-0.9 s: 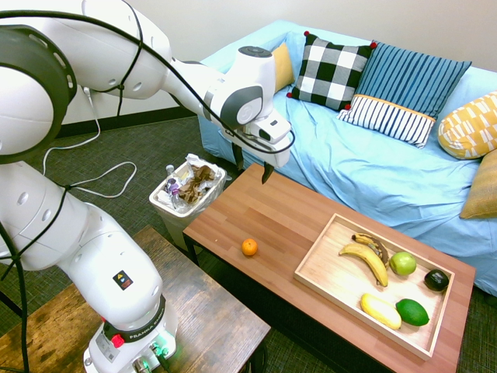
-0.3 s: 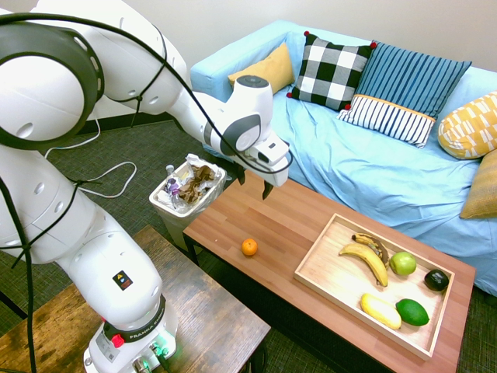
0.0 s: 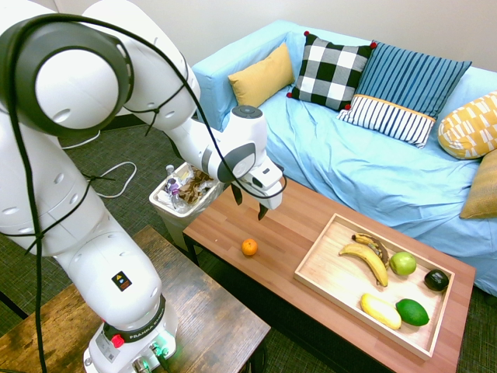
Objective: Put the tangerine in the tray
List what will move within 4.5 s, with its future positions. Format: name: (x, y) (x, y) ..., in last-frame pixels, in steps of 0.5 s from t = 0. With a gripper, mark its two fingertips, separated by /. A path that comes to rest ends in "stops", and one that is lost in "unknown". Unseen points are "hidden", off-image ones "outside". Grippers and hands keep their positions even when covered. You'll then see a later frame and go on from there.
orange tangerine: (249, 247) (249, 247) (249, 247) (249, 247) (249, 247) (265, 232) (315, 241) (340, 257) (339, 268) (339, 269)
gripper: (261, 217)/(242, 203) (257, 239)/(240, 225) (255, 252)/(239, 237) (257, 254)/(242, 239) (256, 252)/(244, 241) (271, 234)/(262, 227) (326, 238)/(318, 227) (347, 264)/(341, 254) (342, 273)/(337, 263) (342, 274)/(336, 264)

